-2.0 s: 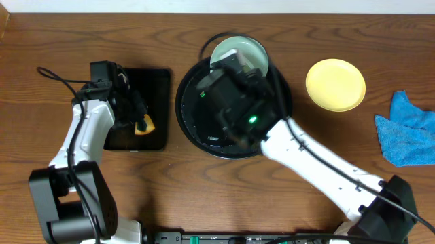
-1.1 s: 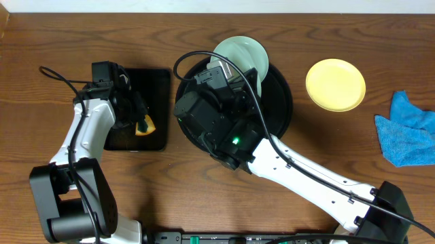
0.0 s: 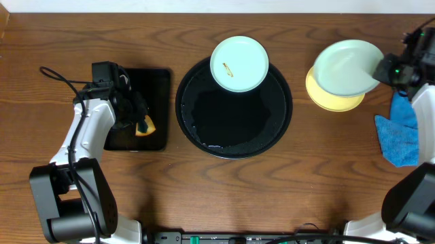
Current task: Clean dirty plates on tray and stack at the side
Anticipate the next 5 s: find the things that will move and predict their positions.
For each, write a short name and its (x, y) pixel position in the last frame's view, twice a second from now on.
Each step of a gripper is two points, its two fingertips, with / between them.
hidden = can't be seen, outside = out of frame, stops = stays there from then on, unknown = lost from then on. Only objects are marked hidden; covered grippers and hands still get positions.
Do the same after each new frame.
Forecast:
pale green plate: (349, 68) (343, 79) (334, 85) stops
pale green plate with sauce stain: (239, 64) (239, 64) (239, 64) (239, 64) (239, 64) (244, 71) (250, 79) (254, 87) (250, 92) (247, 98) (245, 101)
yellow and green sponge: (144, 125) (144, 125) (144, 125) (144, 125) (144, 125) (144, 125) (144, 125) (144, 125) (144, 124) (144, 124) (156, 121)
robot's right gripper: (385, 70)/(385, 70) (369, 82)/(376, 85) (341, 74)/(363, 79) (271, 21)/(292, 10) (252, 48)/(267, 39) (254, 53)/(260, 50) (266, 58)/(266, 58) (284, 87)/(284, 87) (276, 98)/(276, 98) (273, 101)/(274, 101) (273, 100)/(273, 100)

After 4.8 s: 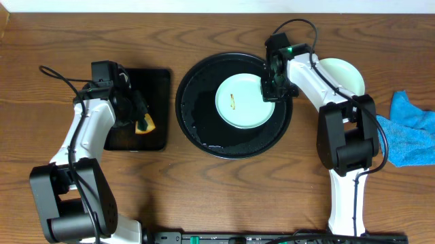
yellow and green sponge: (144, 123) (174, 118) (205, 113) (235, 108) (233, 121) (230, 123) (235, 117) (236, 110) (235, 108) (234, 100) (217, 77)
robot's left gripper: (141, 113)/(142, 112) (140, 97)/(142, 96) (202, 85)/(204, 85) (238, 97)/(240, 97) (236, 110)/(237, 110) (231, 115)/(232, 115) (238, 109)/(239, 109) (238, 104)/(239, 104) (236, 101)/(237, 100) (234, 93)/(236, 93) (236, 78)/(238, 78)

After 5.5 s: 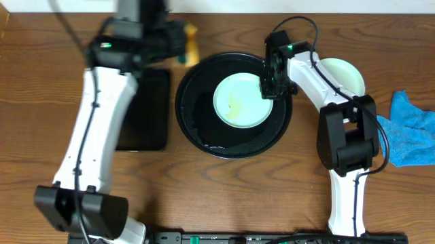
pale green plate with sauce stain: (243, 100) (243, 67) (230, 59) (236, 74) (240, 94) (235, 101) (232, 104) stops
yellow and green sponge: (188, 47) (135, 98) (136, 107) (159, 106) (184, 107) (193, 111) (214, 101) (225, 93) (223, 102) (223, 114) (220, 119)
robot's left gripper: (177, 44)/(179, 43) (130, 92)/(131, 91) (132, 100)/(134, 99) (157, 96)/(158, 96) (185, 99)/(186, 99) (190, 106)/(192, 106) (218, 86)/(219, 87) (225, 95)/(227, 95) (224, 95)/(226, 95) (225, 113)/(226, 112) (219, 114)/(220, 114)
robot's right gripper: (271, 96)/(271, 96) (268, 56)/(268, 56) (250, 54)/(250, 54) (268, 68)/(268, 68) (265, 95)/(265, 95) (259, 100)/(259, 100) (260, 104)/(260, 104) stops

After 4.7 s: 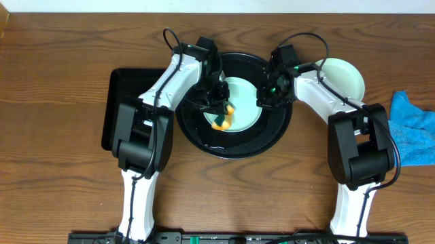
yellow and green sponge: (223, 119) (217, 119) (218, 110) (219, 101) (220, 88) (219, 84) (215, 94) (212, 104) (217, 110) (226, 115) (221, 117)
robot's left gripper: (225, 114)/(226, 114) (220, 115)/(221, 115) (222, 108)/(223, 108) (223, 100)/(224, 99) (219, 68)/(220, 67) (229, 80)/(230, 80) (225, 84)/(226, 84) (209, 101)/(211, 100) (213, 102)/(214, 101) (225, 111)/(226, 111) (220, 115)/(221, 115)

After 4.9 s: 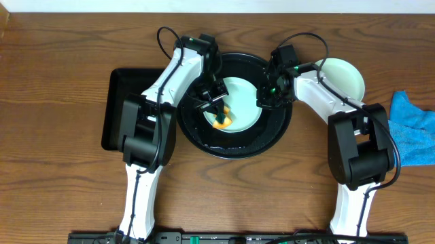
yellow and green sponge: (222, 119) (220, 113) (220, 108) (218, 101) (220, 95) (229, 90) (228, 88) (209, 109) (211, 141) (223, 141) (229, 141)
robot's left gripper: (221, 115)/(222, 115) (220, 106)/(221, 106) (218, 101)/(219, 100) (215, 93)/(216, 93) (217, 88)/(218, 87) (225, 84)/(226, 84) (242, 78)/(243, 78) (202, 104)/(204, 103) (217, 141)/(219, 140) (234, 139)/(235, 138) (232, 135)/(234, 135)

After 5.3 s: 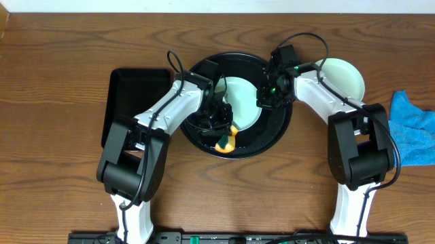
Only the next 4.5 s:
pale green plate with sauce stain: (232, 104) (232, 104) (232, 104) (232, 104) (232, 104) (229, 105) (234, 75) (233, 66) (237, 73) (277, 74)
yellow and green sponge: (226, 141) (220, 140) (205, 134) (176, 119) (148, 104) (138, 102) (137, 109) (138, 112) (138, 112) (137, 108)
robot's left gripper: (229, 135)/(230, 135) (221, 134)/(222, 133) (205, 127)/(206, 126) (178, 106)/(179, 106) (137, 89)/(138, 88) (133, 91)/(134, 90) (134, 99)/(135, 99) (136, 103)/(138, 103) (136, 101)/(138, 101) (136, 97)/(138, 97)
robot's right gripper: (260, 104)/(260, 104) (260, 104)/(260, 104) (260, 105)/(260, 105) (260, 104)/(260, 104) (259, 104)/(262, 105) (257, 102)/(257, 102) (265, 58)/(265, 58) (251, 56)/(251, 56) (244, 68)/(244, 68) (336, 65)/(336, 65)

